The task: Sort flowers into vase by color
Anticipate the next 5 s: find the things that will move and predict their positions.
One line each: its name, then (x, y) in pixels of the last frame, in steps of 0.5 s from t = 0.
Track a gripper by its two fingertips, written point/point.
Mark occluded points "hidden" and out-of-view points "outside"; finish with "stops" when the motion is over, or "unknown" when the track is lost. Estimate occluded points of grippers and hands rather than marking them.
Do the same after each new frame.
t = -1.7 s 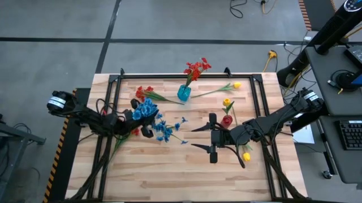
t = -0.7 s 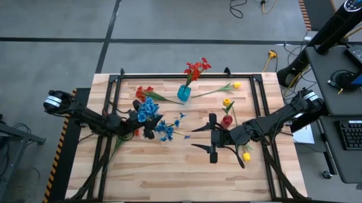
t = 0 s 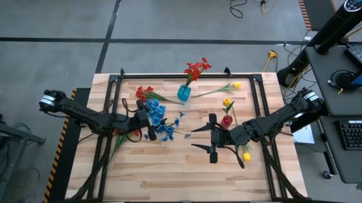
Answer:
dense blue flower bunch: (156, 113) (158, 111) (161, 109) stops
robot's left gripper: (163, 108)/(167, 118) (159, 110)/(163, 120) (154, 107)/(158, 118) (150, 104)/(154, 115) (145, 116)/(149, 128) (143, 114)/(147, 125) stops
robot's right gripper: (191, 143)/(191, 132) (191, 143)/(191, 132) (191, 143)/(191, 132) (191, 143)/(191, 132) (202, 143)/(204, 133) (226, 151)/(231, 145) (236, 148)/(244, 143) (237, 146)/(246, 141) (238, 143)/(246, 140) (238, 144)/(243, 142) (240, 142)/(240, 142)

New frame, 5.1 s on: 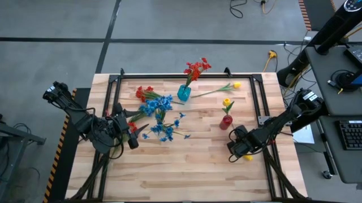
yellow tulip: (240, 143) (248, 151) (256, 161) (249, 165) (234, 163) (227, 162) (223, 165) (221, 162) (222, 158) (225, 155) (218, 146)
robot's left gripper: (143, 112)/(149, 124) (144, 113)/(149, 124) (158, 129)/(161, 142) (178, 145)/(179, 158) (201, 153)/(198, 166) (203, 153)/(201, 162) (203, 156)/(202, 159) (202, 157)/(202, 157) (204, 155)/(204, 155) (206, 149)/(206, 149) (199, 143)/(199, 143)
robot's right gripper: (240, 143)/(240, 142) (250, 150)/(250, 150) (260, 165)/(260, 165) (251, 167)/(251, 167) (239, 168)/(239, 168) (230, 165)/(230, 165) (226, 170)/(226, 169) (224, 166)/(224, 165) (223, 161)/(224, 157) (228, 143)/(229, 135) (240, 138)/(242, 128)

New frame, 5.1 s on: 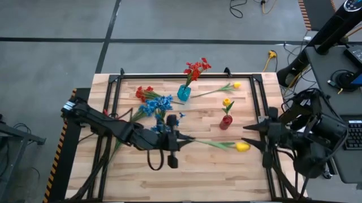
yellow tulip: (216, 144) (207, 137) (219, 141) (227, 141) (228, 137) (226, 130) (225, 131) (226, 131) (234, 123) (242, 113) (248, 101)
robot's left gripper: (195, 139)/(195, 139) (185, 135)/(185, 135) (198, 136)/(198, 136) (206, 138)/(206, 138) (207, 134)/(207, 134) (208, 136)/(208, 136) (207, 134)/(208, 136) (202, 131)/(203, 141) (181, 143)/(181, 154) (158, 128)/(160, 139) (154, 126)/(156, 136)
robot's right gripper: (241, 138)/(243, 129) (236, 137)/(240, 128) (227, 146)/(233, 135) (221, 147)/(227, 137) (214, 143)/(222, 133) (208, 132)/(215, 124) (208, 128)/(211, 124) (209, 127)/(210, 126) (218, 127)/(219, 126) (232, 117)/(233, 116) (239, 104)/(240, 103)

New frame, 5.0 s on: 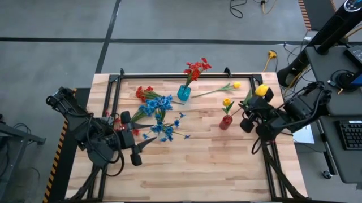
yellow tulip: (248, 101) (247, 102) (246, 103) (245, 103) (244, 106) (243, 108) (241, 112) stops
robot's left gripper: (154, 126)/(156, 136) (152, 124)/(156, 134) (152, 124)/(156, 134) (152, 122)/(155, 132) (152, 122)/(155, 131) (152, 122)/(155, 131) (152, 122)/(155, 132) (153, 126)/(156, 136) (149, 135)/(152, 144) (138, 141)/(142, 148) (118, 143)/(125, 147)
robot's right gripper: (239, 104)/(240, 103) (238, 103)/(239, 102) (236, 105)/(237, 104) (236, 107)/(238, 104) (235, 110)/(240, 105) (234, 115)/(241, 107) (234, 120)/(243, 110) (236, 120)/(245, 110) (237, 111)/(245, 100) (236, 110)/(244, 98) (231, 114)/(239, 102)

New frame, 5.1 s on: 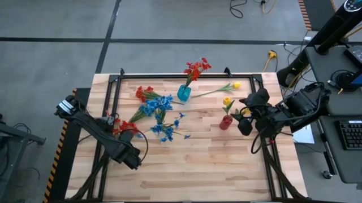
red flower bunch: (122, 135) (122, 135) (123, 135) (123, 135) (125, 134) (131, 139) (136, 158) (150, 147) (167, 139) (180, 129) (184, 107)
robot's left gripper: (119, 144)/(125, 147) (117, 143)/(122, 146) (119, 144)/(121, 145) (120, 144)/(120, 144) (121, 142)/(121, 142) (125, 149)/(125, 149) (123, 167)/(123, 167) (141, 146)/(141, 146) (162, 149)/(161, 149) (177, 122)/(177, 122) (182, 105)/(182, 105)
robot's right gripper: (231, 114)/(239, 102) (231, 115)/(238, 102) (231, 115)/(238, 102) (231, 115)/(238, 102) (231, 115)/(238, 102) (231, 115)/(238, 102) (231, 115)/(238, 102) (230, 114)/(238, 101) (227, 111)/(234, 96) (217, 117)/(221, 98) (198, 117)/(201, 97)

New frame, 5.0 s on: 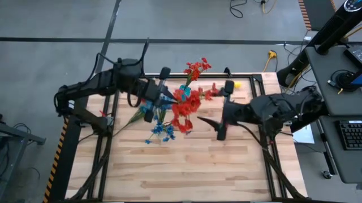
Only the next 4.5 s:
red flower bunch: (184, 106) (167, 83) (167, 77) (173, 73) (178, 68) (182, 63) (186, 58) (186, 56) (182, 60) (181, 62)
robot's left gripper: (182, 104)/(182, 104) (167, 84)/(167, 84) (169, 82)/(169, 82) (175, 73)/(175, 73) (177, 67)/(177, 67) (178, 67)/(178, 67) (172, 62)/(173, 69) (153, 52)/(157, 60) (142, 52)/(146, 60) (138, 53)/(142, 61)
robot's right gripper: (197, 116)/(200, 96) (180, 99)/(182, 80) (173, 88)/(177, 70) (171, 79)/(175, 62) (172, 70)/(174, 60) (172, 67)/(173, 64) (174, 62)/(174, 61) (179, 51)/(179, 50) (176, 63)/(177, 62) (176, 66)/(177, 65)

